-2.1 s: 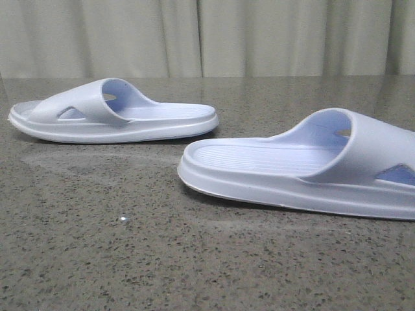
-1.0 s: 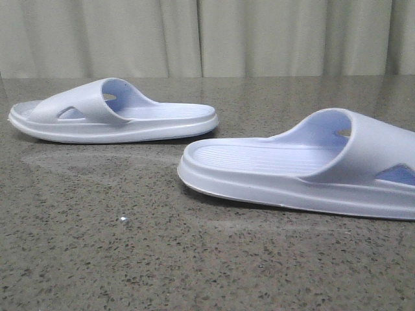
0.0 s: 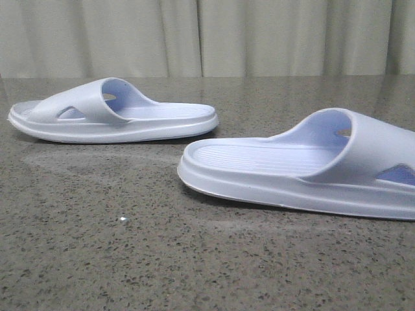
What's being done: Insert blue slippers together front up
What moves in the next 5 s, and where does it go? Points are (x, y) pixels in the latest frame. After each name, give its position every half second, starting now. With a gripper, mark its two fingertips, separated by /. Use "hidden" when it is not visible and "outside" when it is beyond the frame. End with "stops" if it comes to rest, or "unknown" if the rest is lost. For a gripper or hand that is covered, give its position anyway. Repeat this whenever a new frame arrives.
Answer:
light blue slipper: (113, 116) (113, 116) (113, 116) (113, 116) (113, 116) (113, 116) (113, 116) (113, 116) (113, 116) (110, 111) (75, 96)
light blue slipper: (326, 169) (326, 169) (326, 169) (326, 169) (324, 169) (322, 170) (321, 170) (321, 170) (321, 170) (320, 169) (321, 79)
left gripper: outside outside outside outside outside outside (12, 76)/(0, 117) (26, 85)/(9, 121) (48, 98)/(23, 128) (34, 91)/(21, 106) outside

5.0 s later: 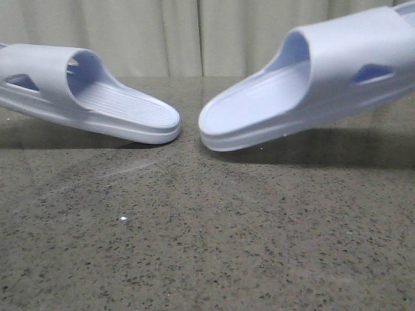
light blue slipper: (75, 96) (84, 50) (92, 36) (89, 46) (91, 53) (108, 75) (114, 109) (119, 119) stops
light blue slipper: (321, 80) (273, 18) (230, 16) (196, 37) (173, 49) (187, 62) (188, 98) (187, 93) stops
left gripper: outside outside outside outside outside (20, 33)/(10, 48) (36, 65)/(25, 80) outside outside outside outside
right gripper: outside outside outside outside (244, 46)/(257, 61) (271, 13)/(287, 46) (294, 9)/(304, 38) (307, 0)/(318, 23) outside outside outside

